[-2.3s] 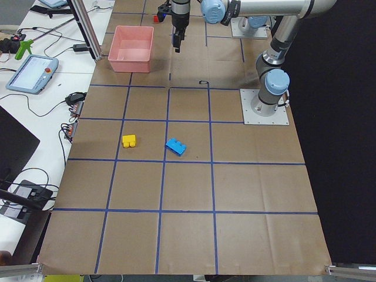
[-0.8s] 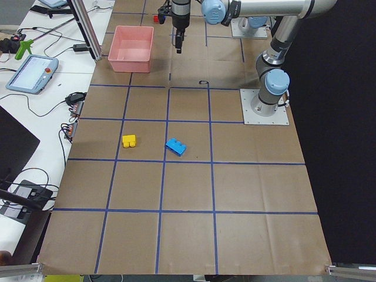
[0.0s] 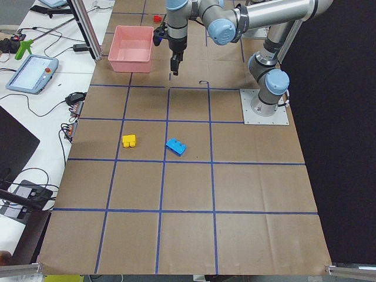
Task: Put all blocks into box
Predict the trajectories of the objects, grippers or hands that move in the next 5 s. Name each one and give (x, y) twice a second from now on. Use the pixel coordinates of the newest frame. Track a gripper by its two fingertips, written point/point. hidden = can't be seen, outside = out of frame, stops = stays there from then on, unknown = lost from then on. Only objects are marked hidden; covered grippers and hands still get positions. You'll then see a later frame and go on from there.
blue block: (176, 146) (176, 146) (176, 146) (176, 146) (176, 146) (176, 146) (176, 146) (176, 146) (176, 146) (175, 145) (170, 141)
robot's left gripper: (176, 80)/(181, 66) (173, 115)/(183, 101) (169, 135)/(180, 121) (166, 139)/(176, 125) (165, 146)/(175, 133) (168, 148)/(177, 136) (171, 152)/(181, 140) (172, 153)/(181, 141) (171, 152)/(180, 140) (171, 151)/(179, 141) (171, 150)/(178, 142)
robot's right gripper: outside outside outside outside outside outside (183, 0)/outside (184, 4)/outside (184, 8)/(184, 1) stops

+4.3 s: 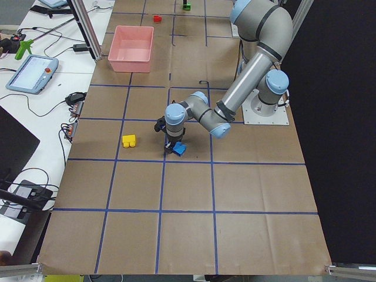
blue block: (177, 147) (172, 142) (167, 138) (158, 126) (145, 96) (135, 61) hidden hidden hidden hidden hidden
robot's left gripper: (171, 151)/(179, 141) (172, 150)/(178, 142) (169, 150)/(175, 142) (153, 129)/(159, 121) (138, 95)/(142, 86) (128, 62)/(130, 54) (131, 54)/(131, 46) (132, 54)/(131, 45) (129, 50)/(127, 38) (121, 64)/(122, 51) (116, 95)/(120, 81)
robot's right gripper: (185, 8)/(185, 2) (186, 8)/(186, 3) (186, 7)/(186, 2) outside outside outside outside (129, 3)/outside (128, 7)/(125, 2) (127, 21)/(124, 16) (126, 27)/(123, 22)

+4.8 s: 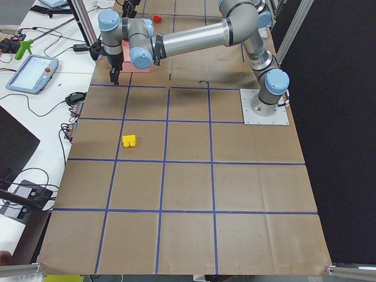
yellow block: (129, 141) (129, 141) (129, 141) (129, 141) (129, 142) (129, 142) (128, 131) (125, 99) (122, 67) (128, 62) (134, 57)
robot's left gripper: (117, 83)/(121, 70) (117, 118)/(121, 103) (123, 140)/(125, 125) (125, 147)/(127, 131) (128, 148)/(130, 133) (129, 149)/(130, 136) (127, 148)/(129, 138) (121, 117)/(124, 108) (121, 74)/(123, 66) (133, 50)/(134, 43) (133, 52)/(134, 46)
robot's right gripper: (126, 26)/(123, 21) (128, 28)/(123, 21) (129, 22)/(125, 14) (139, 10)/(138, 1) (148, 13)/(148, 4) (155, 19)/(156, 11) (158, 21)/(159, 13) (158, 22)/(160, 14) (157, 24)/(159, 17) (158, 23)/(159, 18) (159, 21)/(159, 18)

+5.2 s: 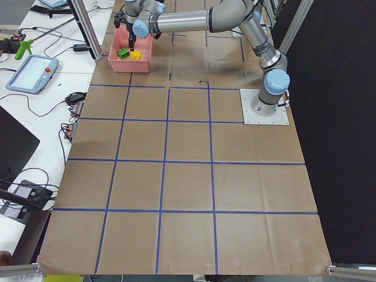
red block: hidden hidden hidden hidden (126, 43) (129, 42) (132, 42) stops
robot's left gripper: (133, 52)/(134, 44) (133, 45)/(135, 34) (145, 46)/(149, 35) (167, 46)/(170, 35) (169, 49)/(173, 37) stops
robot's right gripper: (158, 20)/(159, 17) (155, 15)/(156, 12) (140, 14)/(140, 12) (125, 28)/(124, 25) (125, 34)/(123, 30) (128, 33)/(125, 26) (145, 18)/(143, 12) outside outside outside outside

